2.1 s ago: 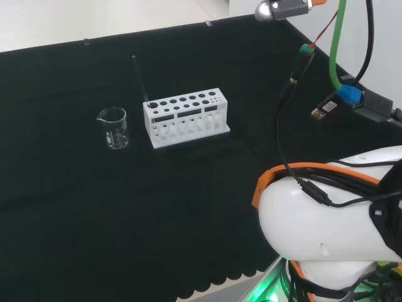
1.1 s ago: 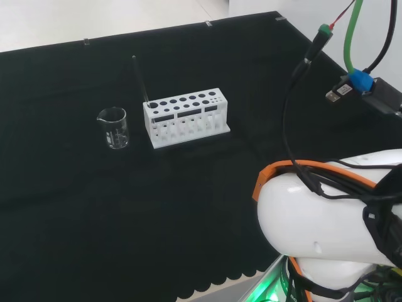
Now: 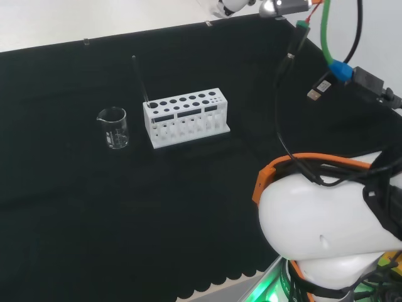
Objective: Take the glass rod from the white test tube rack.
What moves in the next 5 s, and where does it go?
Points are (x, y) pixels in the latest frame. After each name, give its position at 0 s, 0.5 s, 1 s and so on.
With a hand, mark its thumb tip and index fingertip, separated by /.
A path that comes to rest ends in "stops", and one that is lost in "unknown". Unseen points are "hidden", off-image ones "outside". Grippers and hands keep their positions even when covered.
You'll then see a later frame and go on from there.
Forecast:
robot hand: (215, 12)/(212, 2) (203, 20)/(203, 9) (192, 30)/(195, 20) (184, 39)/(188, 28) (175, 44)/(179, 33) (161, 54)/(165, 43) (148, 64)/(151, 53) (137, 68)/(140, 58) (131, 64)/(134, 54) (126, 60)/(128, 50) (126, 59)/(128, 49)

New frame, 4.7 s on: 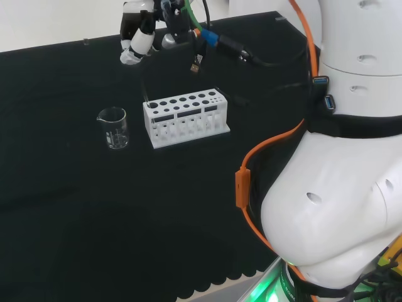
robot hand: (124, 59)/(126, 49) (128, 59)/(129, 49) (132, 59)/(133, 50) (137, 66)/(137, 57) (137, 70)/(137, 61) (135, 69)/(135, 61) (134, 69)/(134, 62) (131, 69)/(132, 62) (132, 69)/(132, 62) (136, 68)/(134, 61) (139, 64)/(137, 57)

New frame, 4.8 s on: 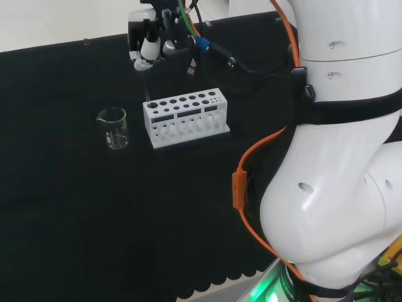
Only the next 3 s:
clear glass rod: (146, 93) (147, 89) (148, 85) (147, 77) (145, 70) (138, 70) (133, 70)
robot hand: (139, 66)/(136, 59) (140, 61)/(138, 55) (141, 57)/(140, 51) (139, 49)/(139, 43) (136, 43)/(136, 36) (129, 42)/(129, 35) (124, 42)/(124, 34)

